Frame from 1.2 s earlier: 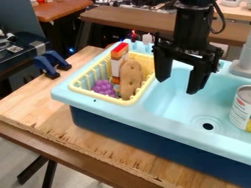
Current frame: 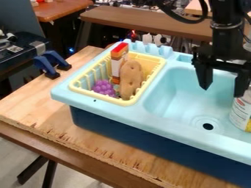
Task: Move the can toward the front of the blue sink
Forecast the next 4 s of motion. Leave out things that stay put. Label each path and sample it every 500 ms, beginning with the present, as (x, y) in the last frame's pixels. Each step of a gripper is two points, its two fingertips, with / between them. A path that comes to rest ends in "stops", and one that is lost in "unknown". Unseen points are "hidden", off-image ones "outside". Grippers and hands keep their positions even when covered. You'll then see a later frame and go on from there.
tin can with white label: (245, 108) (245, 108) (245, 108) (245, 108) (245, 108) (243, 111) (241, 117) (242, 125) (243, 130)
black robot gripper: (205, 89)/(237, 97) (217, 88)/(248, 96) (230, 96)/(250, 104) (228, 92)/(250, 101) (226, 89)/(250, 97) (223, 100)/(250, 109) (220, 110)/(250, 119) (218, 125)/(250, 135) (217, 135)/(250, 144)

